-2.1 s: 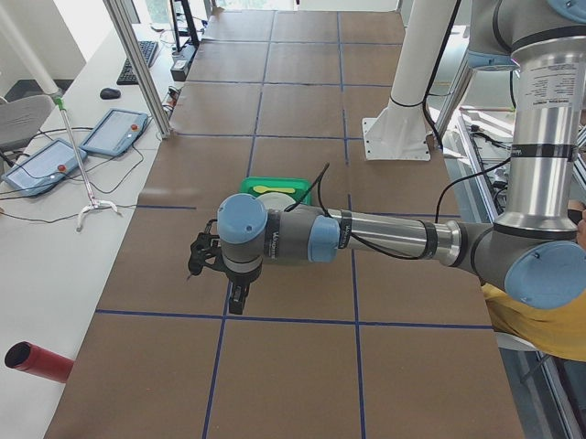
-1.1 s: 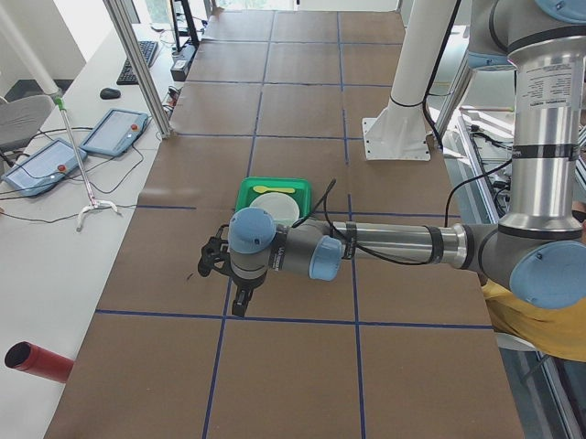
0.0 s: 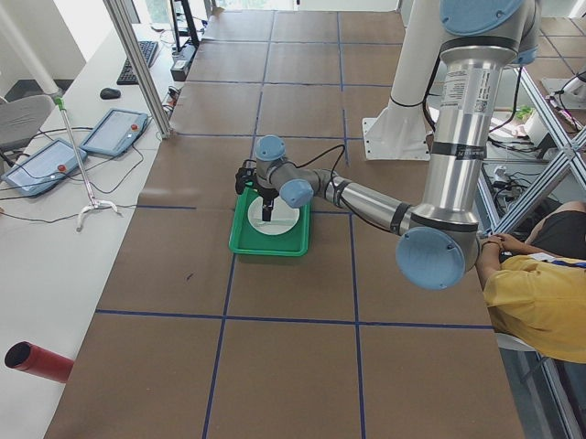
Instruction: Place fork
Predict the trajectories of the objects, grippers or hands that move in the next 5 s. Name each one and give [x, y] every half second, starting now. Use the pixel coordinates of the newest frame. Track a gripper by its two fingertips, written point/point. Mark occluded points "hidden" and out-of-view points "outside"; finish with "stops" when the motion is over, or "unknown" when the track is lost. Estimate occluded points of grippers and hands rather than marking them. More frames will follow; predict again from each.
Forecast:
pale plastic fork: [274, 221] [274, 221] [274, 221] [274, 221] [274, 221] [274, 221] [274, 221] [274, 221] [277, 217] [270, 229] [265, 239]
robot's left gripper: [267, 220]/[270, 199] [266, 224]/[268, 205] [267, 227]/[269, 211] [268, 227]/[269, 213] [269, 228]/[271, 215] [271, 228]/[272, 216] [271, 224]/[272, 220] [273, 221]/[273, 218] [274, 218]/[275, 215] [269, 229]/[270, 226] [264, 242]/[264, 238]

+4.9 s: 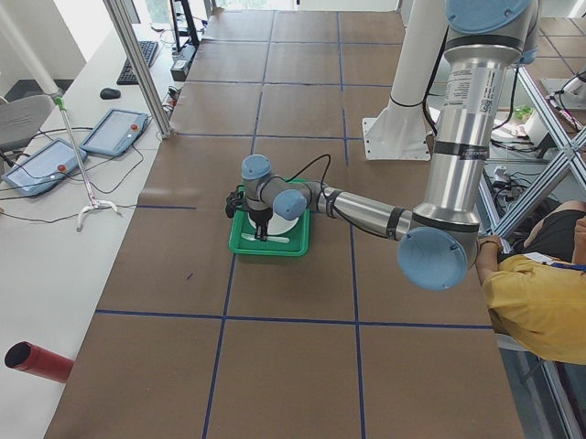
robot's left gripper: [264, 240]/[265, 237] [263, 246]/[264, 243] [262, 248]/[263, 244] [262, 247]/[262, 244] [260, 248]/[262, 236] [260, 239]/[262, 225] [246, 270]/[253, 252] [242, 308]/[251, 281] [247, 314]/[253, 283] stops

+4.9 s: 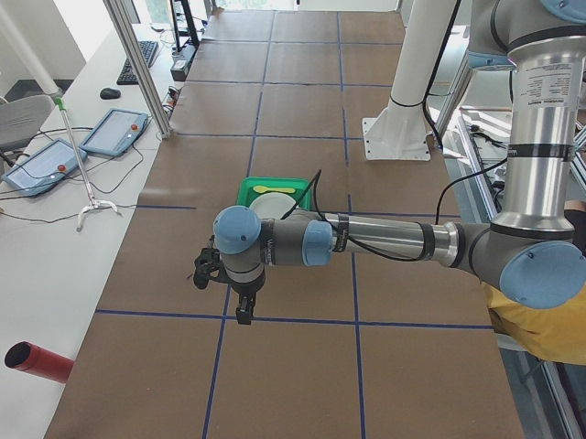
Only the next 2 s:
robot's left gripper: [249, 317]/[256, 283] [254, 319]/[260, 285] [262, 326]/[267, 291] stops

